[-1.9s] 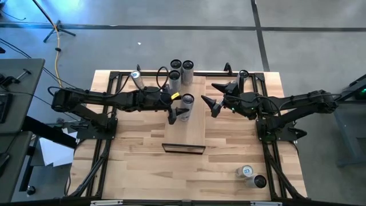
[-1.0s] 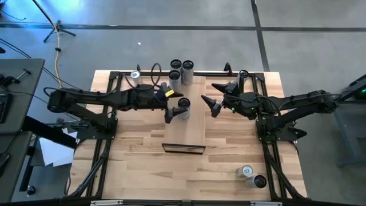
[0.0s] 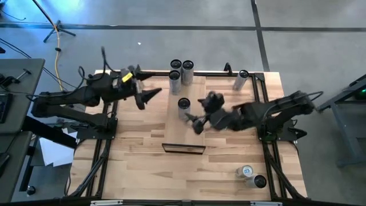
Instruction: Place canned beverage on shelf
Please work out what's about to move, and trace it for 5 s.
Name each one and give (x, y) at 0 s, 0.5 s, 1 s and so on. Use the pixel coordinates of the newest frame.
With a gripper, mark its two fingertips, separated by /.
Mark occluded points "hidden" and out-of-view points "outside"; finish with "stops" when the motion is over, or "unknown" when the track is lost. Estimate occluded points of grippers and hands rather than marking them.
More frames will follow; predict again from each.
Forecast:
robot's left gripper: (157, 74)/(161, 88) (149, 71)/(155, 86) (150, 75)/(155, 90) (150, 76)/(155, 90) (150, 76)/(155, 90) (150, 76)/(155, 90) (150, 76)/(155, 90) (152, 81)/(156, 96) (152, 81)/(155, 95) (152, 81)/(155, 95) (146, 83)/(148, 98)
robot's right gripper: (186, 113)/(197, 101) (167, 124)/(182, 114) (179, 127)/(194, 120) (175, 120)/(191, 115) (174, 114)/(189, 108) (175, 107)/(190, 102) (177, 106)/(189, 102) (184, 107)/(193, 104) (189, 107)/(198, 102) (184, 107)/(193, 101) (172, 103)/(179, 95)

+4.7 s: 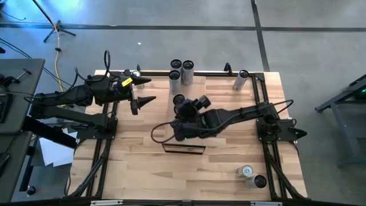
silver beverage can with black top: (180, 106) (186, 104) (193, 101) (199, 98) (199, 98) (196, 99) (194, 100) stops
robot's left gripper: (152, 81)/(155, 96) (141, 87)/(140, 103) (139, 78)/(139, 92) (146, 74)/(148, 86) (146, 72)/(149, 86) (147, 73)/(149, 88) stops
robot's right gripper: (178, 106)/(186, 100) (173, 99)/(179, 91) (187, 99)/(190, 90) (200, 98)/(204, 90) (194, 99)/(197, 91) (190, 100)/(195, 92) (190, 100)/(195, 91) (191, 101)/(195, 91) (191, 100)/(195, 91) (190, 103)/(197, 90) (200, 106)/(206, 93)

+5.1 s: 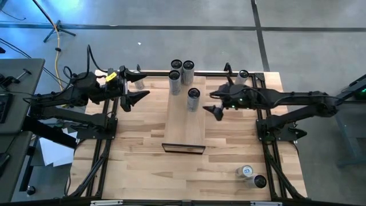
robot's right gripper: (203, 107)/(209, 94) (203, 119)/(208, 111) (193, 131)/(203, 121) (183, 118)/(197, 110) (184, 106)/(199, 101) (185, 102)/(200, 97) (185, 101)/(200, 97) (185, 98)/(200, 95) (187, 98)/(197, 95) (187, 98)/(197, 95) (182, 101)/(191, 96)

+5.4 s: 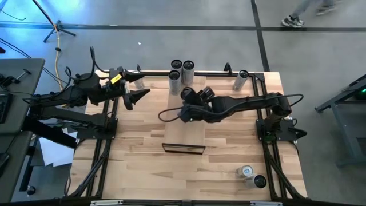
silver beverage can with black top: (188, 101) (196, 100) (202, 95) (199, 94) (196, 94) stops
robot's left gripper: (146, 75)/(150, 88) (148, 77)/(152, 89) (157, 78)/(158, 90) (151, 69)/(155, 83) (148, 65)/(154, 79) (147, 63)/(154, 77) (147, 64)/(154, 77) (147, 64)/(153, 78) (142, 62)/(148, 76) stops
robot's right gripper: (184, 101)/(192, 94) (194, 97)/(201, 90) (196, 97)/(201, 90) (193, 95)/(198, 88) (190, 96)/(196, 88) (190, 96)/(196, 88) (190, 98)/(195, 89) (189, 100)/(196, 88) (195, 102)/(202, 90) (204, 109)/(211, 99) (203, 124)/(208, 114)

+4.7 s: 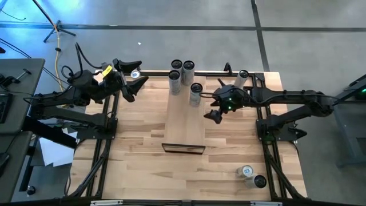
silver beverage can with black top: (196, 94) (196, 94) (195, 94) (195, 94) (195, 94) (193, 94) (192, 94) (191, 92) (191, 90) stops
robot's right gripper: (204, 116)/(210, 106) (202, 126)/(207, 117) (206, 115)/(206, 114) (203, 100)/(203, 99) (201, 98)/(201, 98) (199, 98)/(199, 98) (197, 97)/(197, 97) (192, 99)/(192, 99) (192, 95)/(192, 95) (191, 97)/(191, 97) (199, 90)/(199, 90)

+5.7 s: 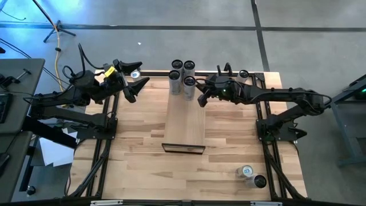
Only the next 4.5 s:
robot's right gripper: (196, 86)/(196, 86) (195, 88)/(195, 88) (193, 94)/(193, 94) (186, 100)/(186, 100) (187, 97)/(187, 97) (187, 93)/(187, 93) (191, 99)/(191, 99) (196, 88)/(196, 88) (194, 86)/(194, 86) (193, 89)/(193, 89)

